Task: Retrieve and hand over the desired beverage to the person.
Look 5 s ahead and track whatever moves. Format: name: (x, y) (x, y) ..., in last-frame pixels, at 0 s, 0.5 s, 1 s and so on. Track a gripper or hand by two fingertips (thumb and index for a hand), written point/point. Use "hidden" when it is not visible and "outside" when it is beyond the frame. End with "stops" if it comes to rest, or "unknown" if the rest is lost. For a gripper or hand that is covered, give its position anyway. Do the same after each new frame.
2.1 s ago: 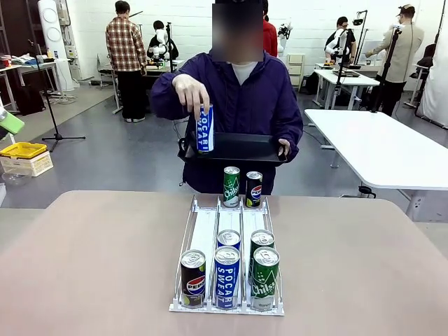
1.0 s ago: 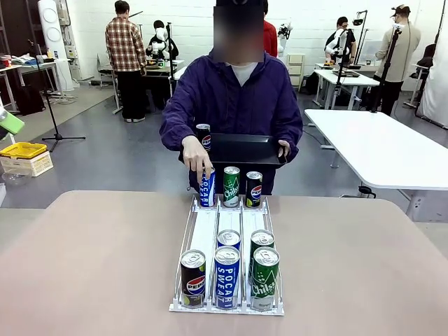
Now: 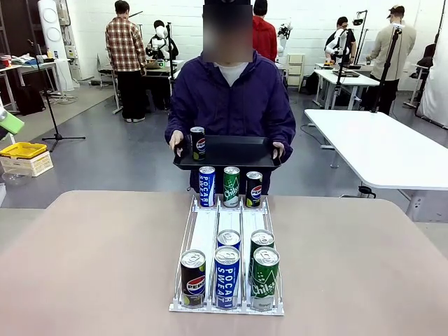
black serving tray: (227, 152) (229, 151) (230, 150) (237, 144) (239, 143) stops
hand on the right: (274, 144)/(273, 158) (275, 142)/(275, 156) (276, 141)/(277, 155) (282, 134)/(283, 148) (285, 133)/(286, 148) stops
robot's left gripper: (19, 131)/(7, 137) (109, 145)/(89, 138) (200, 189)/(157, 178) (222, 214)/(177, 207) (225, 213)/(180, 208) (225, 213)/(180, 208) (237, 234)/(190, 230) (244, 251)/(199, 248) (248, 259)/(205, 257) stops

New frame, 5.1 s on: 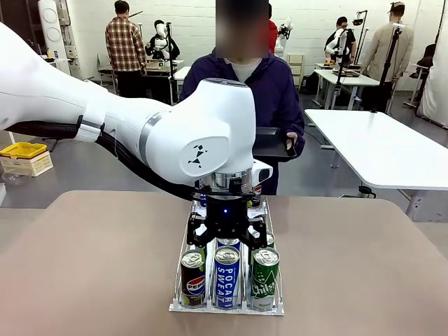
blue Pocari Sweat can: (227, 278) (227, 278) (227, 278) (230, 269) (239, 228) (246, 185) (248, 180) (250, 174) (249, 169) (244, 164) (239, 159)
blue Pocari Sweat can: (228, 258) (228, 258) (228, 258) (228, 262) (227, 271) (227, 278) stops
black Pepsi can: hidden hidden hidden hidden (205, 131) (202, 133) (195, 141) (189, 149) (185, 154) stops
black serving tray: (241, 142) (241, 142) (241, 142) (240, 141) (239, 141) (236, 145) (231, 156) (227, 166) (225, 173) stops
hand on the left: outside outside outside outside outside (181, 135)/(183, 144) (173, 142)/(175, 152) (164, 150)/(168, 159) (159, 154)/(163, 163) stops
hand on the right: (287, 134)/(288, 148) (287, 134)/(288, 148) (287, 134)/(288, 148) (289, 133)/(289, 148) (291, 135)/(290, 149) (292, 140)/(291, 153) (292, 150)/(292, 164) (291, 160)/(293, 175) (291, 166)/(293, 181) stops
robot's left gripper: (250, 262)/(207, 259) (233, 266)/(222, 265) (233, 266)/(223, 265) (242, 264)/(216, 261) (260, 212)/(230, 208) (267, 158)/(236, 154) (270, 151)/(240, 147) (270, 152)/(240, 148) (270, 152)/(240, 148) (270, 152)/(240, 148) (256, 144)/(230, 142)

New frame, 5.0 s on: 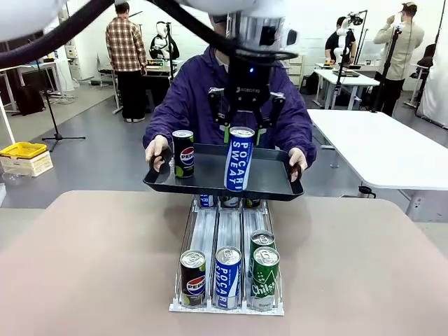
blue Pocari Sweat can: (239, 159) (233, 160) (228, 161) (224, 161) (224, 158) (222, 157) (224, 151) (227, 144) (263, 127) (313, 119) (345, 123)
black Pepsi can: (183, 154) (183, 155) (182, 155) (181, 155) (181, 153) (179, 152) (182, 147) (186, 140) (222, 125) (278, 122) (326, 131)
black serving tray: (224, 172) (222, 172) (221, 172) (219, 172) (220, 169) (218, 168) (220, 163) (223, 156) (256, 140) (300, 131) (331, 135)
hand on the left: (157, 154)/(162, 163) (156, 154)/(161, 163) (155, 155)/(160, 164) (154, 155)/(160, 164) (154, 154)/(160, 162) (152, 153)/(157, 162) (155, 147)/(160, 156) (158, 140)/(163, 150) (195, 127)/(197, 140) (253, 128)/(254, 140) (310, 140)/(309, 149)
hand on the right: (291, 165)/(293, 180) (289, 164)/(290, 180) (287, 164)/(288, 180) (286, 164)/(287, 180) (286, 161)/(286, 177) (283, 160)/(284, 175) (285, 154)/(285, 170) (287, 147)/(287, 163) (300, 129)/(307, 143) (316, 116)/(329, 126) (324, 118)/(331, 123)
robot's left gripper: (256, 144)/(230, 142) (246, 144)/(225, 143) (240, 143)/(219, 143) (243, 144)/(210, 144) (246, 142)/(212, 143) (247, 140)/(212, 140) (238, 93)/(197, 91) (169, 107)/(132, 108) (133, 138)/(96, 139) stops

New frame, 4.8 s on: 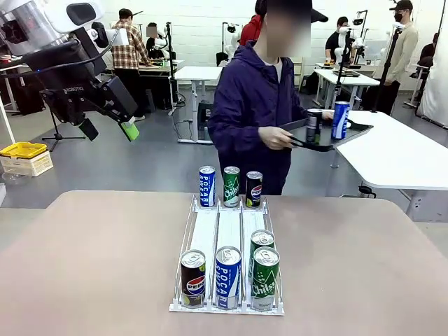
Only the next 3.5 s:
blue Pocari Sweat can: (340, 120) (353, 127) (364, 132) (381, 139) (395, 143) stops
black Pepsi can: (314, 127) (345, 137) (366, 143) (384, 150) (398, 153) stops
black serving tray: (325, 132) (340, 140) (353, 144) (370, 150) (382, 153) stops
hand on the left: (292, 134)/(293, 145) (337, 147)/(334, 156) (367, 156)/(362, 163) (386, 164)/(382, 169) (400, 166)/(396, 172) stops
hand on the right: (323, 115)/(334, 120) (326, 122)/(326, 128) (332, 126)/(327, 131) (348, 132)/(342, 136) (360, 134)/(354, 139) stops
robot's left gripper: (133, 138)/(97, 139) (133, 138)/(97, 139) (92, 67)/(74, 79) (34, 60)/(31, 74) (34, 83)/(31, 96) stops

